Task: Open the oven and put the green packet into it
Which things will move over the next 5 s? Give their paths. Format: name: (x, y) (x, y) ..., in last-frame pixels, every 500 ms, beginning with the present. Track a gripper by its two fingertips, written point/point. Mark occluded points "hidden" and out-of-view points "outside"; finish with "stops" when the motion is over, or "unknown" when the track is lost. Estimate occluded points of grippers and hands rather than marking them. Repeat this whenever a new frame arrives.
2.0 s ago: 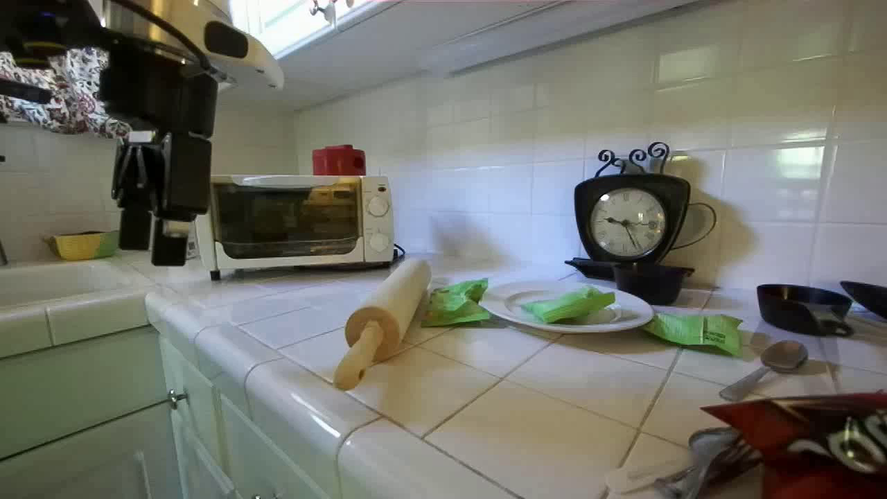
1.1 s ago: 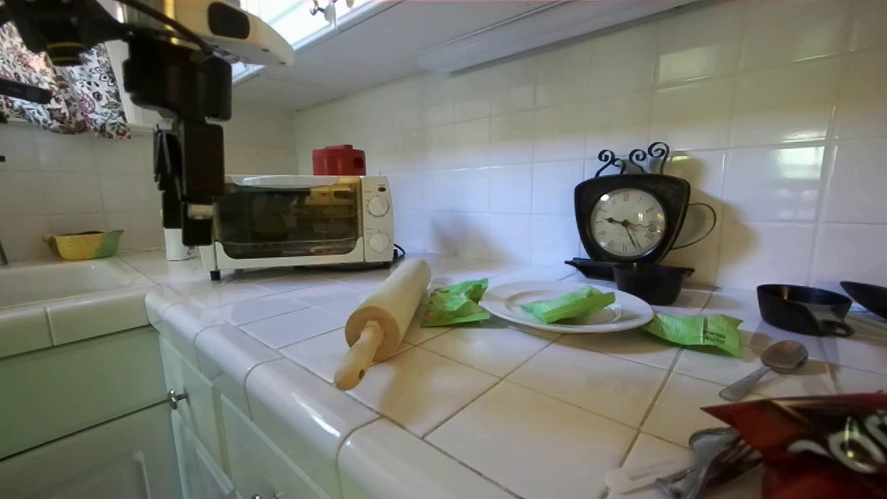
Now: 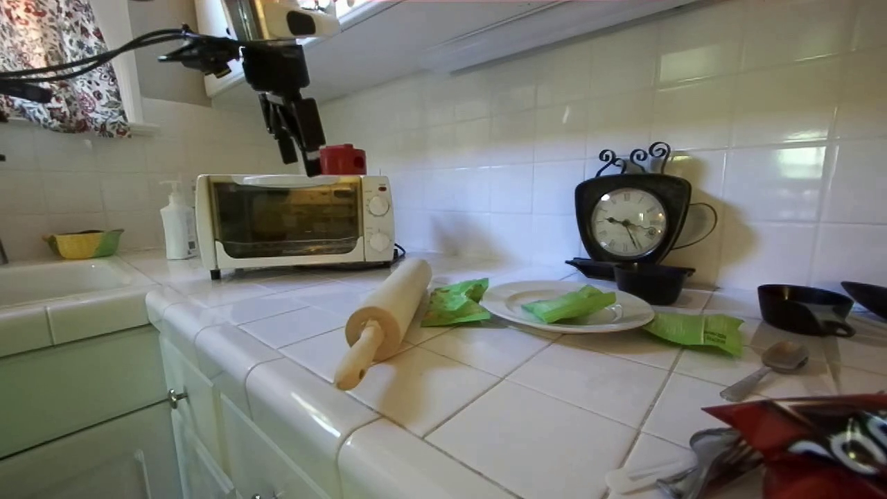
toaster oven glass door: (287, 222) (287, 222) (287, 222) (287, 222) (287, 222) (287, 223) (285, 225) (284, 229) (279, 238) (272, 250) (269, 254)
gripper: (315, 175)/(293, 164) (310, 182)/(286, 171) (318, 182)/(302, 164) (302, 189)/(288, 165) (303, 206)/(293, 177) (300, 211)/(296, 179) (281, 224)/(289, 186) (272, 242)/(286, 199) (268, 259)/(284, 212) (256, 293)/(280, 243) (249, 297)/(278, 248)

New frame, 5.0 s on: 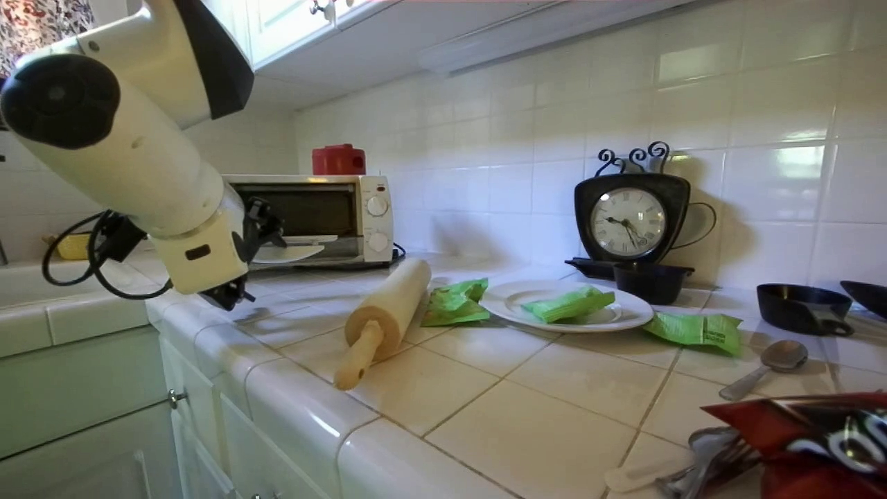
toaster oven glass door: (269, 254) (263, 266) (258, 279) stops
gripper: (249, 297)/(278, 248) (179, 310)/(226, 270) (84, 355)/(163, 310) (33, 309)/(136, 266) (53, 317)/(155, 272) (96, 294)/(201, 251) (130, 284)/(239, 238) (145, 278)/(248, 233) (124, 294)/(252, 238) (130, 286)/(265, 224) (139, 299)/(272, 247)

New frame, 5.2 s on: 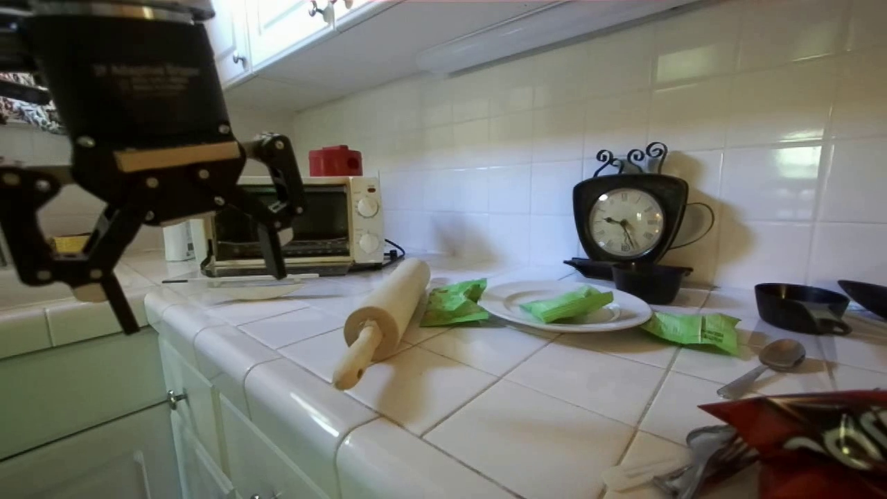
gripper: (145, 326)/(278, 277) (138, 329)/(270, 277) (96, 444)/(235, 356) (75, 467)/(241, 370) (157, 335)/(319, 285) (298, 352)/(387, 283) (599, 238)/(531, 207) (634, 137)/(563, 154) (670, 164)/(596, 170) (759, 197)/(647, 194) (673, 232)/(601, 221)

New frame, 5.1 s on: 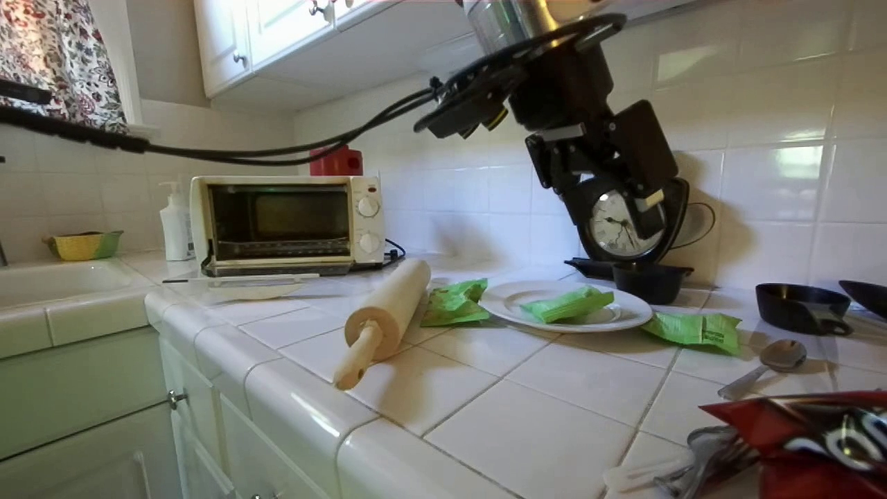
green packet: (568, 305) (568, 305) (568, 305) (569, 303) (574, 299) (570, 286) (536, 275) (503, 270) (486, 269) (455, 251) (432, 234)
gripper: (654, 235)/(590, 223) (636, 261)/(583, 243) (615, 298)/(573, 268) (590, 309)/(563, 286) (597, 298)/(588, 290) (586, 277)/(585, 276) (555, 279)/(554, 278) (517, 264)/(517, 264) (499, 265)/(499, 264) (464, 244)/(464, 244) (440, 226)/(440, 226)

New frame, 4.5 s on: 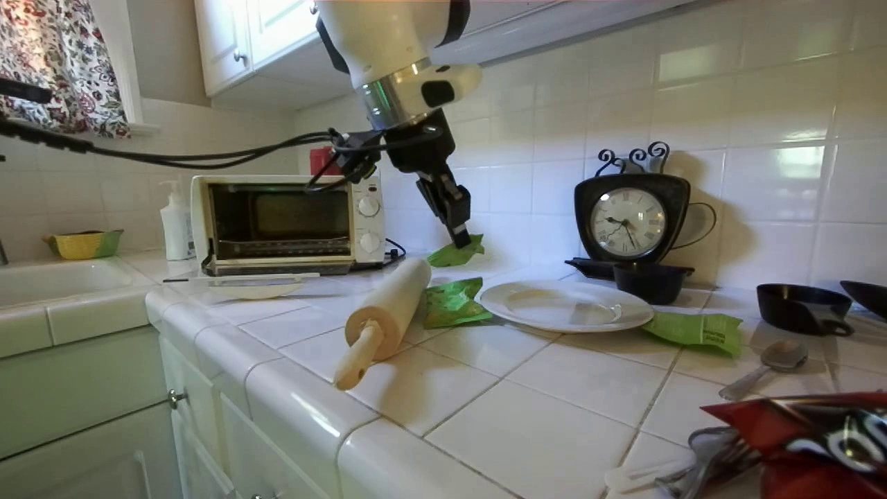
green packet: (456, 252) (433, 234) (410, 234) (396, 238) (389, 227) (381, 219) (368, 221) (367, 222) (344, 216) (319, 213) (310, 220)
gripper: (466, 246)/(466, 246) (442, 226)/(441, 226) (414, 225)/(414, 225) (407, 230)/(406, 230) (411, 230)/(411, 230) (386, 210)/(385, 209) (367, 213)/(366, 213) (370, 215)/(369, 215) (350, 209)/(349, 209) (322, 201)/(322, 200) (332, 226)/(332, 225)

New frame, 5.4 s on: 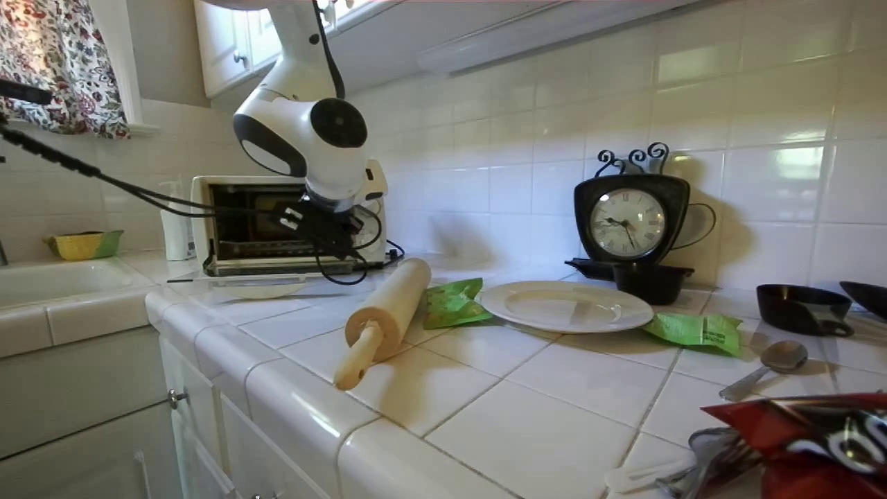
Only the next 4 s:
gripper: (330, 231)/(329, 230) (326, 221)/(325, 221) (325, 220)/(318, 218) (334, 210)/(334, 210) (324, 215)/(324, 215) (329, 219)/(328, 219) (332, 217)/(326, 216) (338, 221)/(312, 214) (344, 223)/(304, 209)

